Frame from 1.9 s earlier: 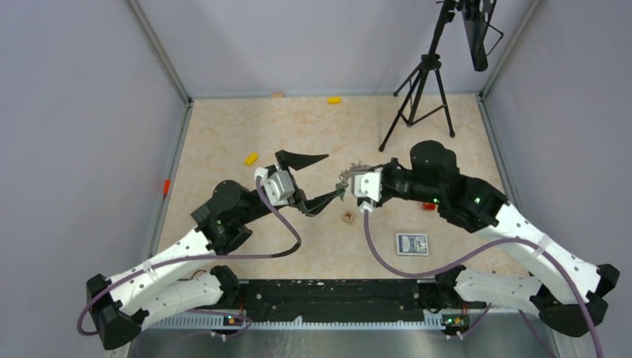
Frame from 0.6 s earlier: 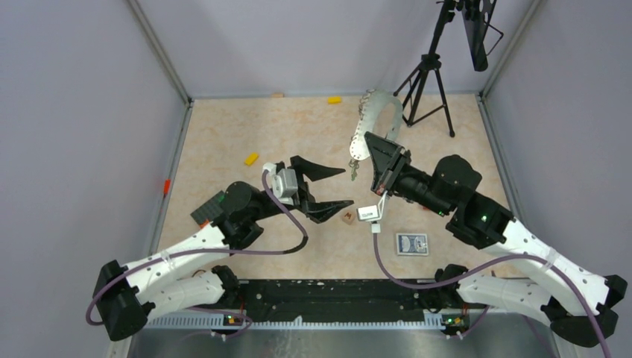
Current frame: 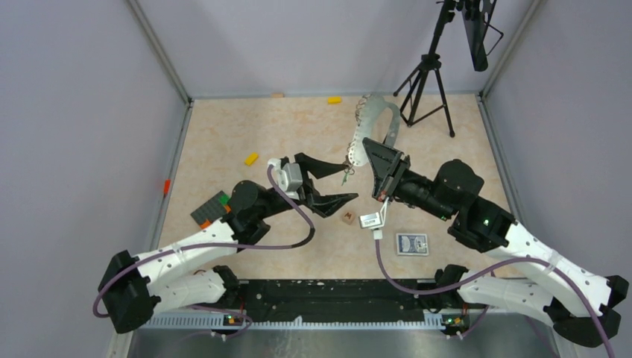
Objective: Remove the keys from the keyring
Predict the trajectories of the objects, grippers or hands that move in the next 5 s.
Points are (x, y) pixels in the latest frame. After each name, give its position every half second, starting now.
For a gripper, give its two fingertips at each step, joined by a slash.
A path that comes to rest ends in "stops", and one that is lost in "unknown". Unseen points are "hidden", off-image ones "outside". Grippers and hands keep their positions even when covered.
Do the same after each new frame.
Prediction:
key with green tag: (347, 176) (351, 180) (351, 182) (352, 184) stops
robot's left gripper: (350, 167)/(358, 193) (358, 174)/(362, 196) (359, 176)/(363, 193) (359, 175)/(363, 193) (358, 174)/(362, 193) (358, 176)/(361, 191) (358, 178)/(361, 192) (357, 177)/(359, 190) (358, 179)/(360, 188) (359, 185)/(359, 187) (354, 180)/(357, 194)

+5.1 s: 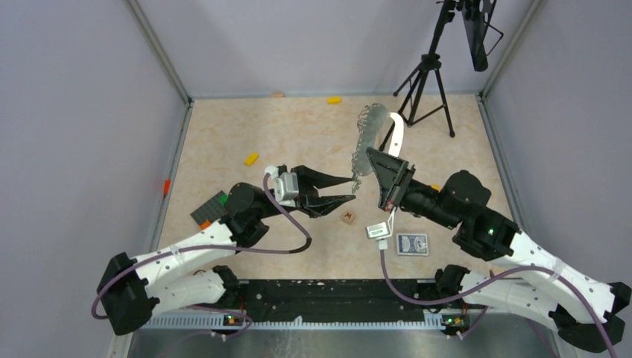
grey metal keyring plate with handle: (377, 137) (377, 142) (376, 147) (377, 147) (378, 147) (379, 145) (380, 144) (371, 138) (347, 121) (343, 122) (342, 129)
key with green tag: (355, 185) (357, 190) (359, 196) (359, 195) (359, 195) (360, 195) (363, 193) (359, 188) (341, 173) (334, 176) (334, 177)
robot's left gripper: (352, 180)/(355, 196) (334, 158)/(343, 185) (349, 133)/(360, 149) (359, 142)/(363, 152) (368, 155)/(368, 162) (370, 157)/(370, 160) (371, 158)/(371, 158) (364, 153)/(364, 153) (342, 133)/(342, 133) (336, 133)/(336, 133) (334, 143)/(334, 143)
robot's right gripper: (367, 151)/(367, 151) (363, 158)/(363, 158) (368, 160)/(368, 160) (369, 162)/(369, 162) (368, 162)/(368, 162) (370, 160)/(370, 160) (370, 159)/(370, 159) (382, 160)/(382, 159) (396, 170)/(400, 164) (379, 182)/(385, 171) (353, 191)/(356, 181)

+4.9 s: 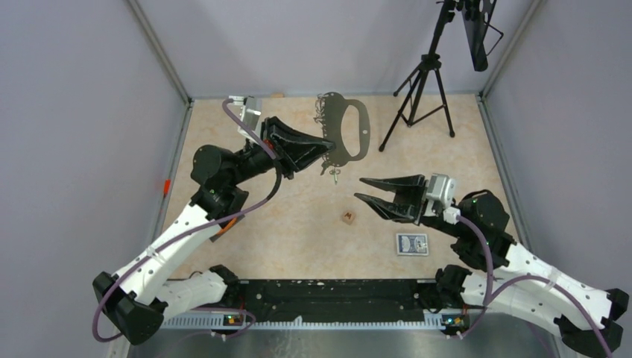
grey metal keyring plate with handle: (343, 129) (339, 132) (335, 135) (335, 136) stops
key with green tag: (335, 177) (329, 180) (330, 181) (329, 183) (326, 185) (327, 188) (325, 188) (325, 186) (323, 186) (324, 189) (328, 193)
robot's left gripper: (334, 142)/(334, 142) (330, 147)/(330, 147) (326, 149)/(326, 149) stops
robot's right gripper: (355, 191)/(358, 181) (345, 189)/(348, 180) (336, 191)/(338, 184) (334, 191)/(335, 183) (331, 189)/(333, 181) (331, 187)/(332, 181) (326, 190)/(327, 185) (325, 190)/(326, 185) (324, 187)/(325, 185) (324, 186)/(324, 186) (331, 196)/(331, 196)

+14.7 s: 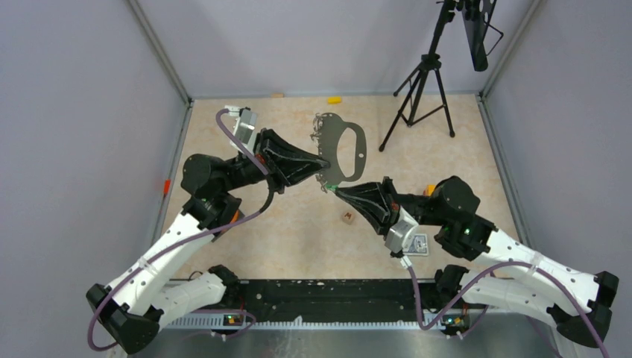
key with green tag: (332, 188) (329, 192) (327, 196) (323, 201) (325, 200) stops

